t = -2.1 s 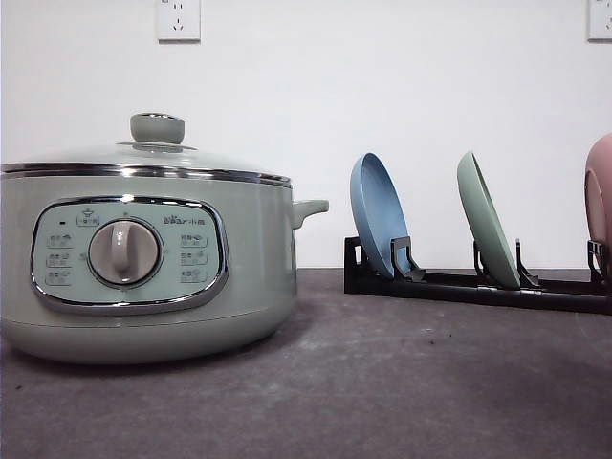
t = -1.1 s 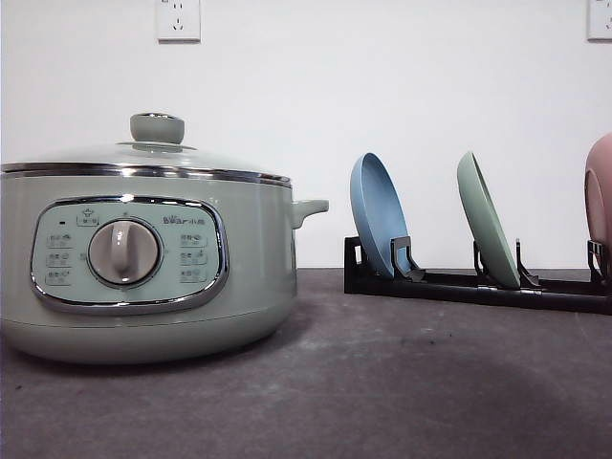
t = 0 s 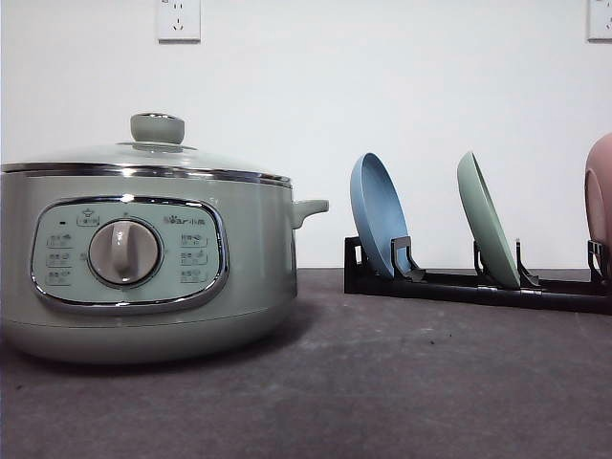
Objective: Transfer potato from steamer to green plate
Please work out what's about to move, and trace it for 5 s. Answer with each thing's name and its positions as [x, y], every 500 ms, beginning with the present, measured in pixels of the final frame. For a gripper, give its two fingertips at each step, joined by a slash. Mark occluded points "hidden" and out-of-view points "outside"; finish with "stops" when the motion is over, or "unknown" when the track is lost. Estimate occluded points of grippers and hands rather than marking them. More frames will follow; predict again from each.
green plate: [489, 220] [489, 220] [489, 220] [489, 220] [489, 220] [489, 220] [489, 220] [487, 219] [478, 178] [474, 100] [478, 94]
robot's right gripper: outside outside outside outside/[529, 7] [451, 83]/[490, 104] [438, 146]/[469, 160] [447, 164]/[454, 167] [452, 166]/[453, 166] [438, 136]/[439, 136] [424, 35]/[424, 35] outside

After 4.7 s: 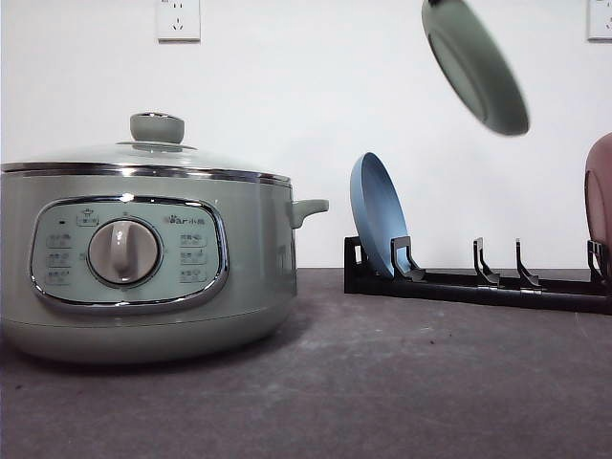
green plate: [475, 64] [481, 120] [486, 176] [487, 278] [481, 337] [479, 357] [478, 365] stops
robot's left gripper: outside outside outside outside outside outside outside outside outside [96, 7]/outside [168, 124]/[217, 105]
robot's right gripper: outside [432, 12]/[432, 12] [411, 142]/[411, 142] [413, 285]/[413, 284] [399, 352]/[400, 352] [362, 373]/[395, 348] [266, 41]/[305, 61] outside outside outside outside

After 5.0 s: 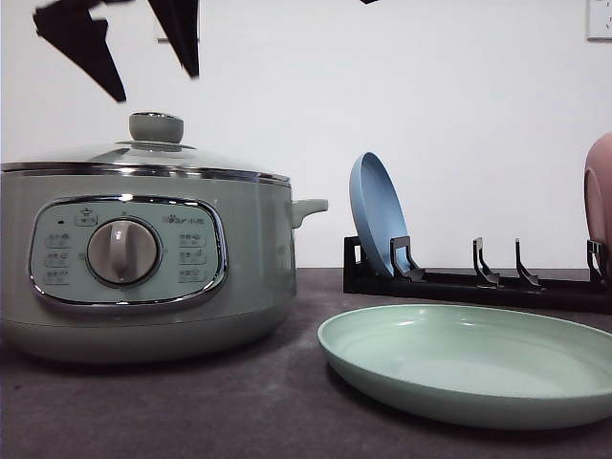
glass steamer lid: [147, 157] [147, 157] [147, 157] [147, 157] [146, 153] [136, 132] [68, 72] [22, 57] [10, 62] [6, 64] [5, 64]
robot's left gripper: [168, 124]/[217, 105] [177, 161]/[222, 149] [179, 165]/[218, 155] [184, 169]/[210, 162] [195, 164]/[195, 164] [187, 142]/[187, 141] [101, 65]/[101, 65] [7, 45]/[7, 45] outside outside outside
robot's right gripper: outside outside outside outside outside outside outside outside outside/[289, 16] [155, 66]/[200, 98] [110, 183]/[166, 198]

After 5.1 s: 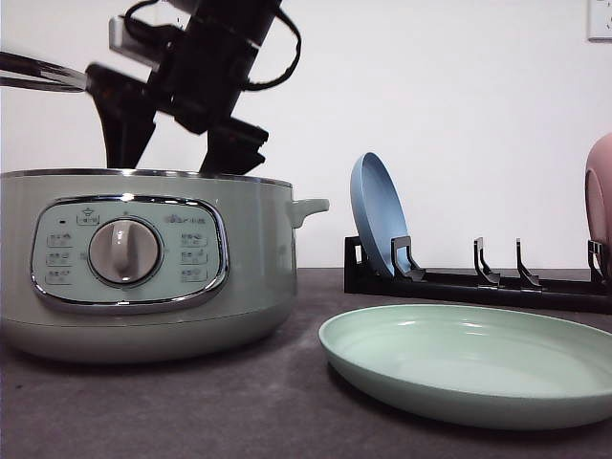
glass steamer lid: [5, 64] [5, 64] [5, 64] [5, 64] [10, 62] [26, 57] [62, 43] [93, 34] [98, 33] [101, 32] [110, 37]
orange-brown potato: hidden hidden hidden hidden hidden [294, 17] [419, 55] [467, 154] [466, 266] [464, 333] [460, 334]
robot's left gripper: outside outside outside outside outside [10, 44]/[10, 44] [76, 37]/[76, 37] [122, 26]/[122, 26] [128, 24]/[128, 24] [130, 24]/[130, 24] [137, 23]/[137, 23]
robot's right gripper: [110, 194]/[166, 207] [109, 235]/[165, 241] [108, 243]/[164, 248] [128, 259]/[150, 260] [145, 123]/[163, 129] [280, 3]/[294, 11] [401, 28]/[414, 36] [420, 174]/[434, 180] [420, 295]/[438, 300] [403, 327]/[454, 339] [391, 206]/[449, 224]

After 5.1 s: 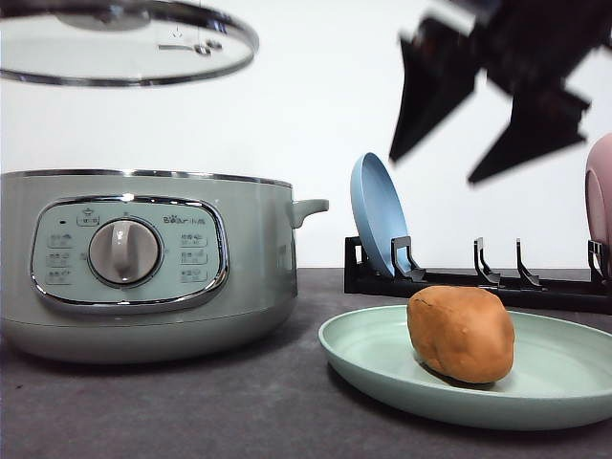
glass steamer lid: [114, 39] [139, 116] [144, 147] [146, 150] [147, 157] stops
robot's left gripper: [145, 33]/[145, 33] [187, 117]/[187, 117] [194, 151]/[194, 151] [196, 159]/[196, 159] [194, 165]/[196, 165] [178, 175]/[218, 164] [166, 64]/[205, 46] outside outside outside outside
robot's right gripper: [390, 162]/[448, 183] outside/[475, 30] outside/[485, 25] outside/[487, 26] outside/[487, 26] outside/[487, 25] [433, 3]/[488, 35] outside/[482, 55] outside/[491, 61] [468, 31]/[468, 31] [468, 31]/[468, 31]

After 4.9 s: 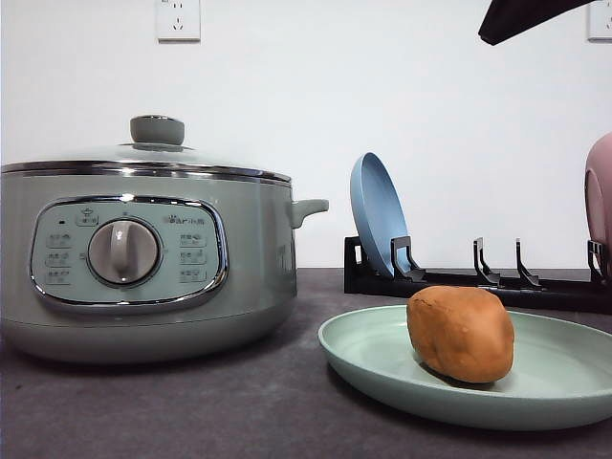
robot's right gripper: [468, 31]/[468, 31] [468, 31]/[468, 31] [468, 31]/[468, 31] [468, 31]/[468, 31] [468, 31]/[468, 31] [468, 31]/[468, 31] [468, 31]/[468, 31] [468, 31]/[468, 31] outside outside outside

